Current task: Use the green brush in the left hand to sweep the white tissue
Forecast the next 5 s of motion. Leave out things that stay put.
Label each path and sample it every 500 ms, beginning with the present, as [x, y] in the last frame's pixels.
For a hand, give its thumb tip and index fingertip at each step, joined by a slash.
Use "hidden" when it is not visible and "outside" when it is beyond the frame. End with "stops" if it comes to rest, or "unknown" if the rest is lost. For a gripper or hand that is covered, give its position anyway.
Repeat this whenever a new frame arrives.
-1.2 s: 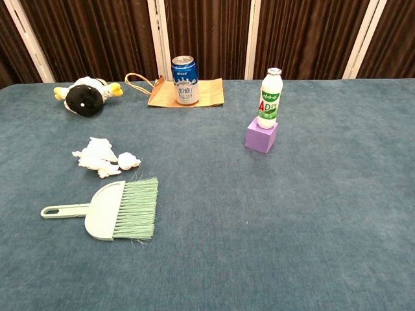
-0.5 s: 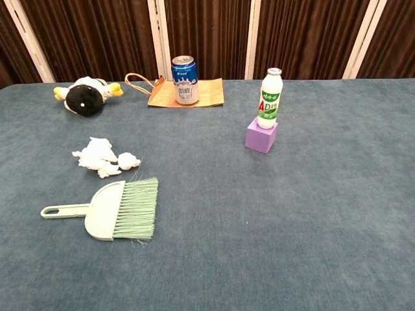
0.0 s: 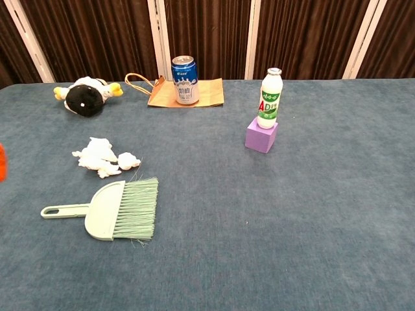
green hand brush: [109, 210] [109, 210] [108, 210] [117, 177] [128, 154] [84, 141] [23, 110] [65, 123] [81, 143] [32, 114] [16, 113]
crumpled white tissue: [96, 164] [96, 164] [96, 164] [96, 164] [96, 164] [73, 161] [30, 162] [12, 165] stops
loosely folded white tissue: [101, 150] [101, 150] [101, 150] [101, 150] [101, 150] hidden [42, 146] [42, 146] [42, 146] [33, 144] [23, 142]
small white tissue ball: [128, 161] [128, 161] [128, 161] hidden hidden [107, 154] [105, 154] hidden hidden hidden [47, 152]
left robot hand: [0, 204]/[2, 179] [45, 214]/[56, 198] [65, 216]/[73, 202] [74, 172]/[82, 160] [87, 140]/[94, 131] [42, 128]/[50, 119] outside [67, 131]/[73, 121] [41, 135]/[47, 126] outside outside

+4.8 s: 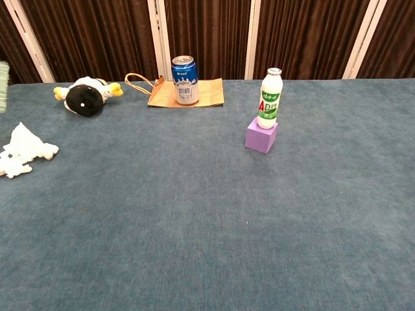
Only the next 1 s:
green hand brush: [0, 84] [39, 155] [55, 213]

